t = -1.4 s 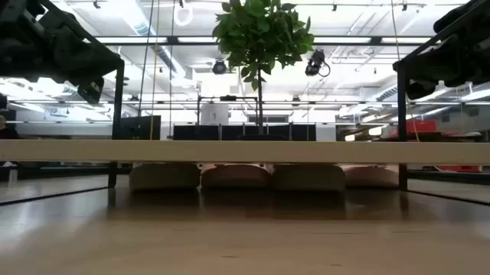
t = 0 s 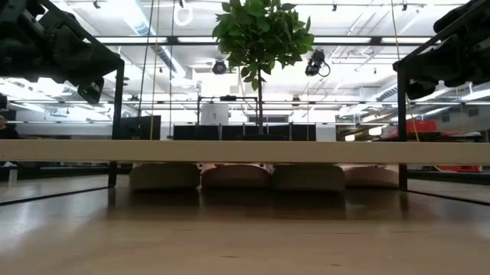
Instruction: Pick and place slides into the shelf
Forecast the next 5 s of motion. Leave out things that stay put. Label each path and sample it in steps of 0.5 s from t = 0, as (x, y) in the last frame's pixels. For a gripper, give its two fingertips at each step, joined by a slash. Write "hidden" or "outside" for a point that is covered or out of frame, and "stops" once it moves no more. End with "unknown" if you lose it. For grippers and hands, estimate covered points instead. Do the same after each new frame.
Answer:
robot's left gripper: (124, 65)/(121, 61) (124, 65)/(121, 60) (124, 65)/(121, 61) (124, 65)/(121, 61) (124, 66)/(121, 60) (124, 65)/(121, 61) (124, 65)/(121, 61) (124, 59)/(121, 54) (125, 22)/(125, 20) (158, 22)/(158, 20) (174, 37)/(175, 35)
robot's right gripper: (394, 66)/(393, 67) (394, 66)/(393, 67) (394, 66)/(393, 67) (394, 66)/(393, 67) (394, 66)/(393, 67) (394, 66)/(393, 67) (392, 67)/(391, 68) (389, 68)/(389, 69) (382, 29)/(382, 31) (393, 19)/(393, 21) (376, 35)/(380, 46)

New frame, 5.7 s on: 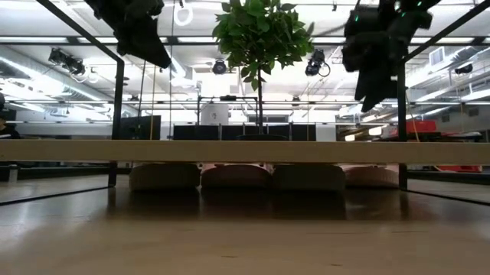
pink slide sandal: (367, 170) (367, 170) (367, 170) (367, 170) (367, 170) (367, 170) (367, 169) (373, 158) (373, 112) (366, 49) (366, 13)
robot's right gripper: (355, 100)/(362, 112) (355, 119)/(361, 132) (356, 131)/(363, 145) (354, 140)/(360, 154) (353, 143)/(358, 157) (361, 153)/(364, 168) (366, 168)/(367, 170) (369, 151)/(370, 151) (372, 102)/(372, 103) (358, 10)/(358, 11) outside

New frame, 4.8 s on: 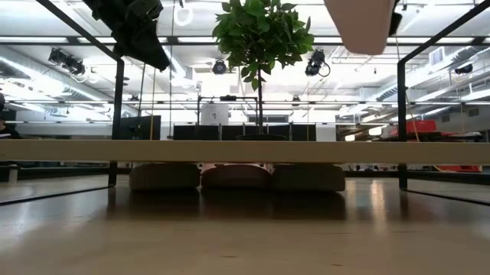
pink slide sandal: (361, 11) (372, 17) (383, 23) (394, 29) (403, 57) (410, 82) (413, 89) (417, 97) (417, 100) (416, 104) (415, 109)
robot's right gripper: outside outside outside outside (401, 20)/(400, 22) (402, 55)/(400, 56) (410, 64)/(409, 66) (411, 63)/(410, 64) (410, 75)/(409, 76) (408, 77)/(407, 78) (413, 91)/(412, 92)

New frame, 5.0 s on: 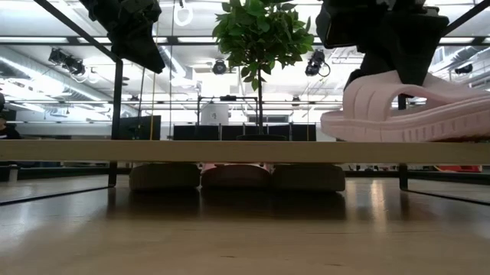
robot's left gripper: (161, 72)/(164, 67) (161, 72)/(164, 68) (161, 72)/(164, 67) (161, 72)/(164, 67) (161, 72)/(164, 67) (161, 72)/(164, 68) (179, 62)/(181, 56) (202, 84)/(205, 76) (222, 82)/(223, 69) (231, 101)/(231, 89) (231, 135)/(231, 125)
robot's right gripper: (413, 91)/(412, 92) (411, 93)/(408, 96) (416, 94)/(407, 106) (426, 91)/(409, 112) (422, 79)/(399, 111) (375, 50)/(358, 82) (324, 8)/(315, 37) (325, 11)/(319, 39) outside/(335, 28) outside outside/(361, 0)

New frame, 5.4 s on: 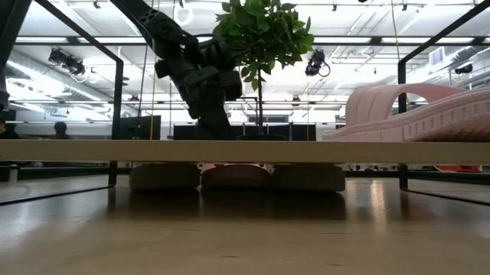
pink slide sandal: (236, 170) (236, 170) (236, 170) (236, 170) (236, 170) (234, 169) (227, 166) (213, 161) (202, 138) (195, 87) (198, 39)
robot's left gripper: (231, 145)/(231, 135) (232, 143)/(231, 132) (230, 157)/(228, 145) (230, 153)/(227, 140) (229, 152)/(228, 151) (225, 153)/(225, 153) (220, 155)/(220, 155) (216, 144)/(216, 143) (198, 126)/(199, 126) (180, 69)/(180, 68) (189, 19)/(189, 18)
robot's right gripper: outside/(361, 1) outside/(360, 2) outside/(360, 2) outside/(360, 2) outside/(359, 2) outside/(359, 1) outside/(359, 2) outside/(359, 2) outside/(358, 2) outside/(358, 2) outside

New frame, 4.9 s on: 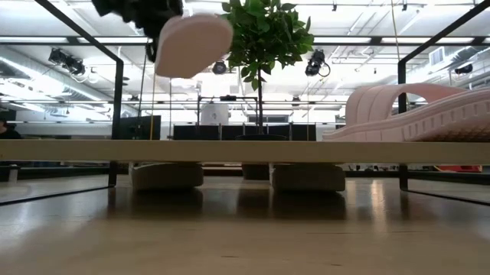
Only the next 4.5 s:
pink slide sandal: (193, 44) (217, 19) (240, 15) (277, 14) (302, 28) (314, 50) (323, 79) (331, 77) (338, 75) (339, 86)
robot's left gripper: (183, 27)/(183, 26) outside outside outside outside (276, 23)/(275, 21) (282, 46)/(282, 45) (286, 43)/(286, 42) (289, 41)/(289, 39) (293, 52)/(292, 48)

